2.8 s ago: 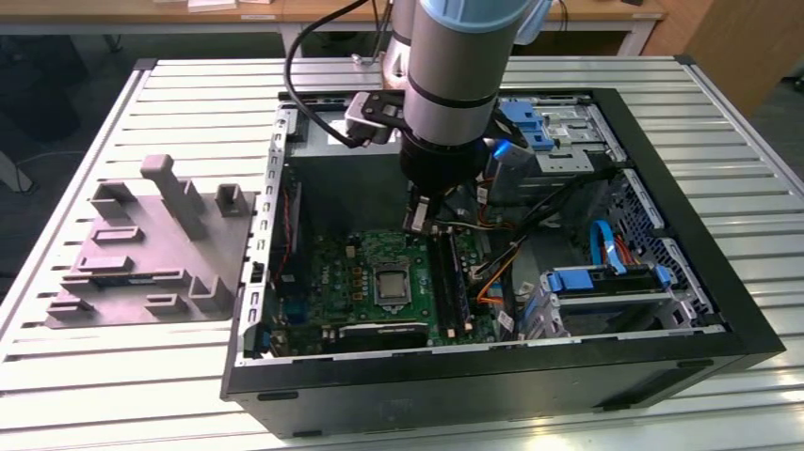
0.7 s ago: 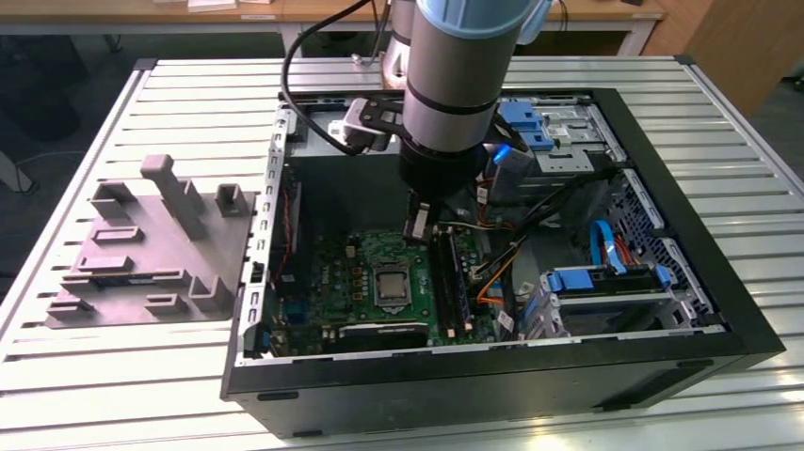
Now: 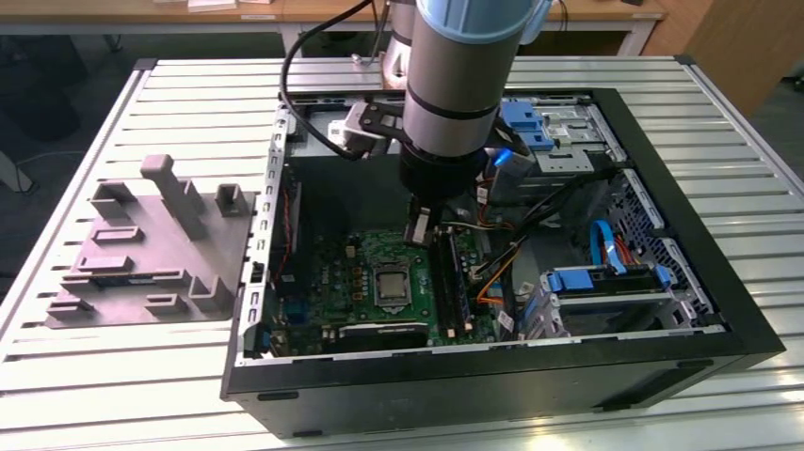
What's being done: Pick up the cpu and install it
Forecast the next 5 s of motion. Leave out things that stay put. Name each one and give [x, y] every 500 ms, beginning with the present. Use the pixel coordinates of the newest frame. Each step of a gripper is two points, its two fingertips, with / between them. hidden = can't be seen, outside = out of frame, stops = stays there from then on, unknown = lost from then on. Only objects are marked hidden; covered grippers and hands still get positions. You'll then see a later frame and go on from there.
gripper: [423, 246]/[423, 247] [422, 248]/[422, 248] [423, 253]/[423, 254] [423, 258]/[423, 259] [423, 260]/[423, 260] [423, 260]/[423, 260] [423, 260]/[423, 261] [423, 264]/[423, 264] [422, 268]/[422, 268] [421, 271]/[421, 271] [421, 277]/[421, 277]

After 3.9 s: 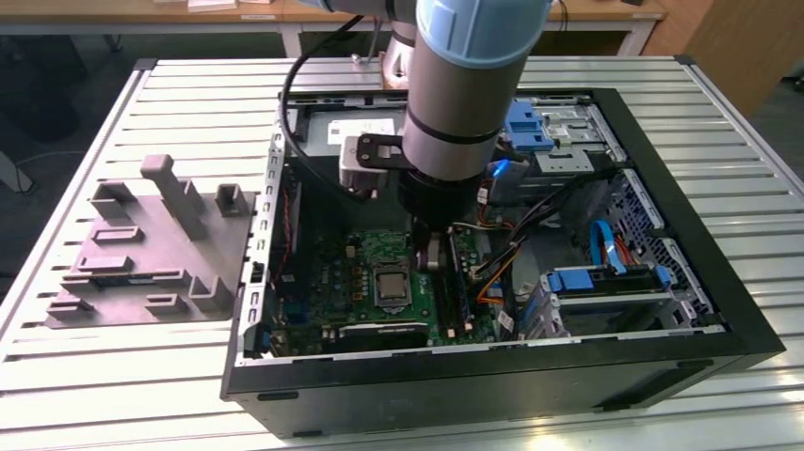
gripper: [422, 267]/[422, 268] [421, 270]/[421, 271] [422, 275]/[422, 276] [421, 281]/[421, 281] [421, 285]/[421, 286] [421, 289]/[421, 289] [421, 293]/[421, 293] stops

